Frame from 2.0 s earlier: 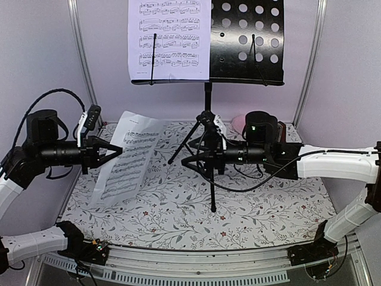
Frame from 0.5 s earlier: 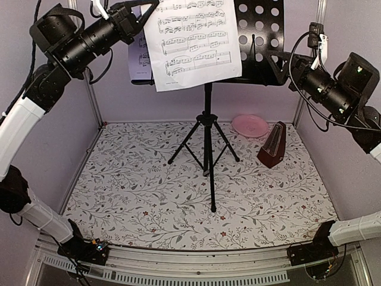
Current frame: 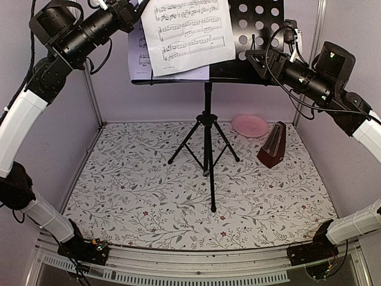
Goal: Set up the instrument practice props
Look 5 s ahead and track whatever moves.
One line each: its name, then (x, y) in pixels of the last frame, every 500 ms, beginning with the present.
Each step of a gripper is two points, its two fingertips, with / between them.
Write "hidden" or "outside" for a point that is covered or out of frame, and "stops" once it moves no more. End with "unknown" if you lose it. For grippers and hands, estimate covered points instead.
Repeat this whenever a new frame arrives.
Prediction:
white sheet music page: (187, 25) (196, 27) (196, 25) (206, 27) (217, 29) (230, 33) (236, 38) (240, 40) stops
robot's left gripper: outside outside outside outside outside (200, 1)/(200, 1) (210, 12)/(214, 14) (202, 14)/(212, 18) (187, 13)/(202, 17) (185, 29)/(203, 35) (194, 64)/(212, 70)
robot's right gripper: (247, 53)/(257, 55) (249, 52)/(257, 54) (248, 52)/(253, 54) (253, 50)/(254, 50) (251, 51)/(251, 51) (249, 52)/(249, 52) (246, 53)/(249, 52) (251, 51)/(258, 50) (273, 46)/(283, 46) (285, 51)/(294, 52) (282, 57)/(288, 59)

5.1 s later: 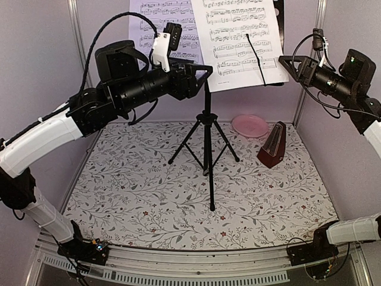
robot's left gripper: (193, 64)/(211, 70) (195, 66)/(213, 72) (195, 66)/(214, 71) (196, 66)/(215, 72) (196, 67)/(215, 72) (196, 66)/(215, 72) (197, 64)/(215, 69) (196, 67)/(215, 70) (204, 63)/(216, 64) (202, 65)/(215, 64) (199, 65)/(212, 64)
robot's right gripper: (280, 58)/(285, 60) (280, 59)/(284, 60) (282, 56)/(286, 57) (279, 57)/(282, 59) (283, 59)/(287, 61) (280, 63)/(284, 65) (281, 64)/(282, 64) (280, 66)/(280, 66) stops

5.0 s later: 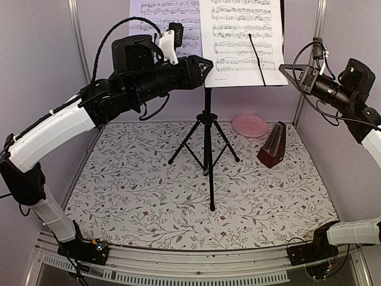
robot's left gripper: (199, 66)/(211, 65) (206, 64)/(214, 63) (210, 60)/(210, 60) (213, 61)/(213, 61) (212, 54)/(212, 54) (212, 55)/(212, 55) (212, 56)/(212, 56) (199, 59)/(216, 61) (170, 84)/(194, 93) (168, 125)/(189, 136) (160, 129)/(181, 136)
robot's right gripper: (281, 67)/(281, 67) (281, 67)/(281, 67) (281, 69)/(281, 69) (282, 67)/(282, 67) (280, 65)/(280, 65) (281, 62)/(281, 62) (281, 65)/(281, 65) (283, 60)/(291, 62) (284, 87)/(295, 88) (274, 126)/(292, 131) (280, 116)/(298, 129)

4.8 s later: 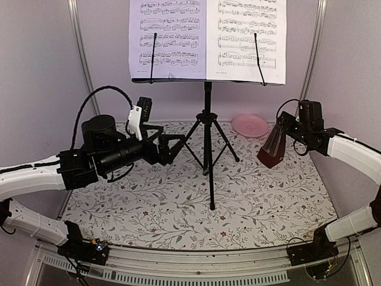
dark red metronome: (273, 147) (273, 147) (273, 147) (276, 149) (272, 153) (265, 159) (256, 175) (241, 194) (228, 197) (226, 196) (225, 194)
robot's left gripper: (163, 129)/(184, 137) (156, 129)/(176, 134) (150, 130)/(169, 133) (148, 131)/(167, 133) (153, 135)/(173, 140) (163, 142)/(180, 153) (175, 169)/(189, 188) (198, 194)/(210, 219) (202, 197)/(214, 219) (202, 198)/(213, 215) (202, 199)/(211, 214)
robot's right gripper: (278, 119)/(297, 130) (278, 116)/(296, 129) (275, 128)/(292, 139) (279, 130)/(291, 138) (273, 136)/(286, 140) (266, 138)/(277, 137) (262, 155)/(269, 150) (245, 174)/(249, 167) (229, 178)/(234, 171) (226, 174)/(232, 167) (225, 174)/(232, 167)

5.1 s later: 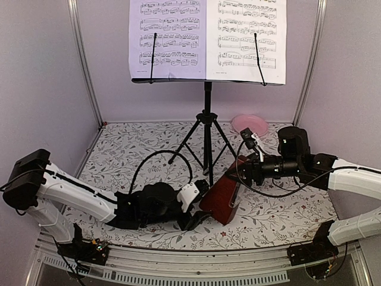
dark red metronome: (224, 194) (220, 195) (187, 197) (179, 195) (172, 192) (170, 191) (170, 191) (169, 194) (168, 198) stops
robot's left gripper: (202, 199)/(211, 214) (182, 189)/(196, 208) (146, 168)/(161, 174) (136, 174)/(151, 176) (134, 178)/(149, 179) (139, 191)/(149, 191) (146, 198)/(152, 198) (148, 193)/(153, 193) (155, 182)/(161, 183) (143, 168)/(159, 170) (141, 178)/(157, 186)
robot's right gripper: (225, 174)/(232, 167) (220, 175)/(226, 168) (179, 180)/(189, 171) (162, 176)/(175, 168) (151, 175)/(172, 162) (180, 181)/(190, 170) (186, 189)/(191, 181) (182, 190)/(186, 184) (184, 204)/(187, 197) (182, 214)/(186, 206) (188, 208)/(193, 199)

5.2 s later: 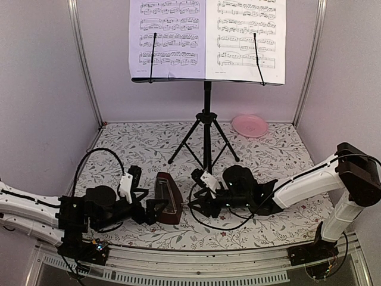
dark red metronome: (168, 200) (168, 199) (168, 199) (167, 194) (164, 177) (162, 160) (163, 160) (163, 160) (164, 160) stops
robot's left gripper: (149, 192)/(168, 202) (156, 188)/(180, 193) (158, 187)/(176, 190) (165, 175)/(183, 183) (156, 163)/(174, 176) (155, 138)/(175, 152) (155, 142)/(175, 157) (156, 141)/(176, 155) (157, 142)/(177, 156) (157, 141)/(177, 155) (155, 145)/(175, 158)
robot's right gripper: (188, 205)/(195, 196) (189, 204)/(196, 194) (191, 205)/(199, 194) (193, 205)/(202, 191) (190, 201)/(200, 185) (180, 191)/(190, 176) (173, 178)/(182, 168) (168, 176)/(175, 168) (171, 173)/(175, 169) (173, 171)/(173, 170) (174, 172)/(174, 172)

